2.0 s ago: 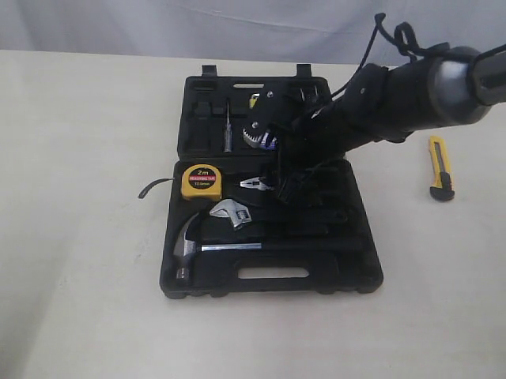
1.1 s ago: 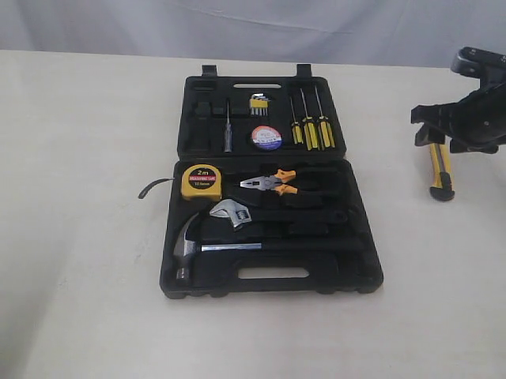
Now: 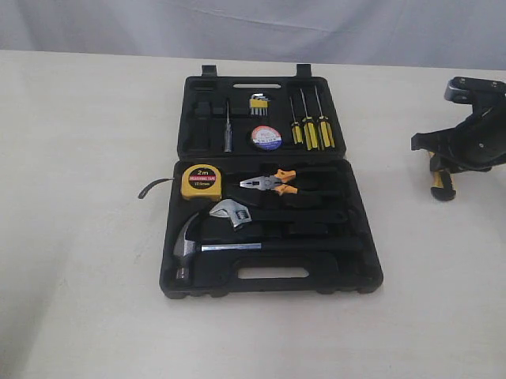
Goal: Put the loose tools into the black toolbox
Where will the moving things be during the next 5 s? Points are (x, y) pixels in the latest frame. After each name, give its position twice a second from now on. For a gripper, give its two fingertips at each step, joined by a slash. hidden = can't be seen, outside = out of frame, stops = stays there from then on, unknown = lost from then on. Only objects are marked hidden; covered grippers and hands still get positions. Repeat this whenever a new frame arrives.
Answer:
yellow utility knife: (440, 167) (364, 91) (225, 98) (197, 113) (199, 121) stops
robot's right gripper: (435, 164)/(453, 166) (349, 90)/(367, 89) (194, 93)/(213, 92) (192, 119)/(210, 119) (193, 119)/(210, 119) (188, 119)/(215, 118) (187, 99)/(187, 99) (196, 101)/(196, 101) (166, 87)/(167, 87) (249, 29)/(249, 29) (356, 247)/(356, 247)

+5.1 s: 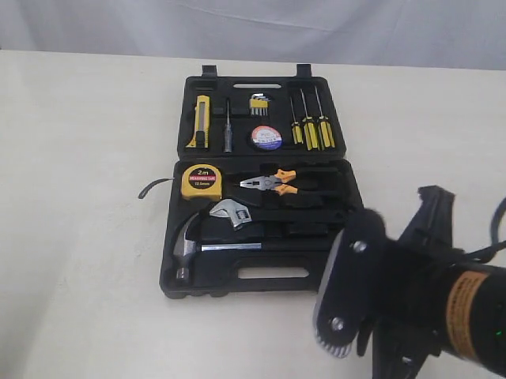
black toolbox: (268, 188) (268, 188) (267, 187) (270, 182) (306, 182) (342, 182) (352, 185) (339, 185) (345, 179) (344, 184) (343, 186)
robot's right gripper: (347, 277)/(348, 271) (288, 314)/(291, 270) (260, 292)/(262, 254) (239, 303)/(242, 286) (185, 298)/(192, 278) (292, 89)/(302, 80) (378, 173)/(389, 171) (392, 164)/(441, 158) (389, 146)/(434, 144) (388, 115)/(434, 114) outside

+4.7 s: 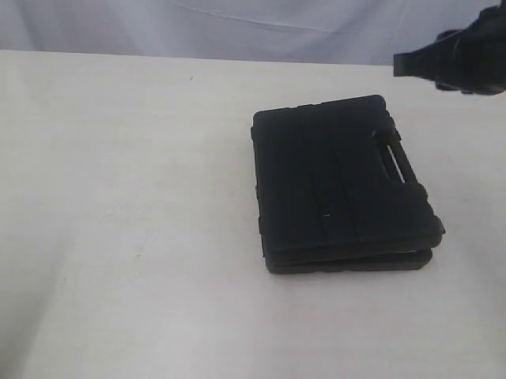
robot's right gripper: (426, 54)/(446, 51) outside outside stops

